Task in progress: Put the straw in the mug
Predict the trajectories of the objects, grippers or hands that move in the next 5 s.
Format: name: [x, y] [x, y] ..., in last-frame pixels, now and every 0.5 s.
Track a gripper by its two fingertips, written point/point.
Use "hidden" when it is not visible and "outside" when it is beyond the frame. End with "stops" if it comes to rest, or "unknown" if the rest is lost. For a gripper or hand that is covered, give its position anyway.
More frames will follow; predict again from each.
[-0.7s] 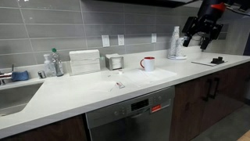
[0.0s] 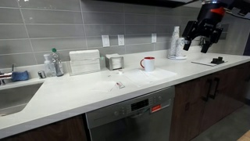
gripper: [202, 53]/[186, 51] [187, 51]/[170, 51] [174, 56]/[159, 59] [162, 60]/[149, 62] [161, 60]/[148, 63] [155, 61]/[143, 63] [152, 66]/[141, 68] [149, 69]/[140, 70] [145, 72]/[141, 73] [144, 73]/[141, 73] [142, 73]/[142, 73]

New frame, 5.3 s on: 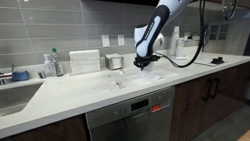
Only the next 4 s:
thin clear straw: [144, 74] [145, 61] [146, 48] [147, 50] [148, 58] [148, 62] stops
gripper: [142, 70]/[142, 70] [139, 59]/[139, 59] [145, 47]/[145, 47] [148, 45]/[148, 45] [147, 50]/[147, 50] [150, 52]/[149, 52] [152, 51]/[145, 51] [152, 49]/[142, 50] [157, 55]/[145, 57]

